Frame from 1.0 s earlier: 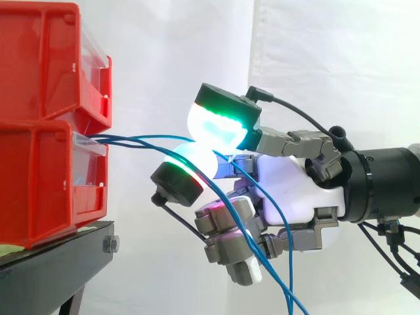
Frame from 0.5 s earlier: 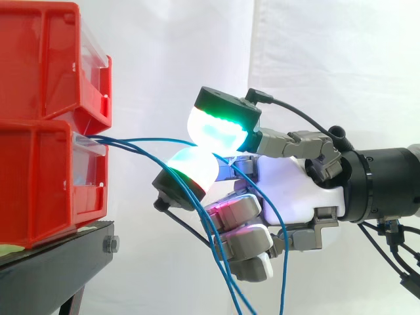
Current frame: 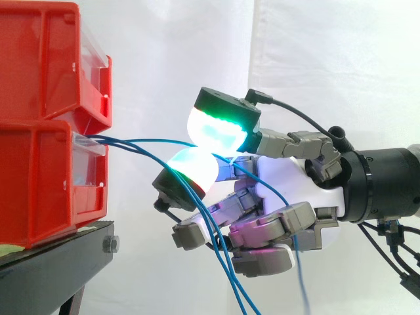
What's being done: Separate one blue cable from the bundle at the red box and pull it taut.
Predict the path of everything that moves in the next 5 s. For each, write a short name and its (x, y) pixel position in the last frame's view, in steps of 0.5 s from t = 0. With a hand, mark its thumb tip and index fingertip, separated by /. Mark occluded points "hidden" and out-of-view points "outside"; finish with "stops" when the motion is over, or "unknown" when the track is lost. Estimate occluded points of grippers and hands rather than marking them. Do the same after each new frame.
single blue cable: (236, 167) (228, 164) (229, 163) (238, 161) (245, 167) stops
five-fingered robot hand: (212, 140)/(198, 163) (210, 140)/(196, 163) (212, 141)/(197, 163) (229, 144)/(216, 167) (245, 154)/(228, 177) (243, 155)/(226, 179) (238, 145)/(222, 180) (236, 149)/(223, 180) (235, 152)/(224, 178) (235, 148)/(224, 173) (238, 149)/(226, 173)

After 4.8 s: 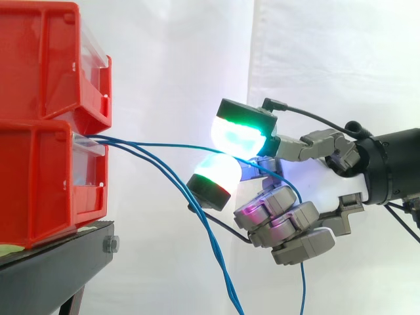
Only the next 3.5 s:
single blue cable: (244, 161) (246, 171) (259, 168) (270, 165) (268, 172) (266, 175) stops
five-fingered robot hand: (235, 144)/(222, 169) (243, 156)/(231, 180) (275, 159)/(266, 183) (305, 163)/(294, 186) (310, 172)/(297, 195) (312, 176)/(299, 198) stops

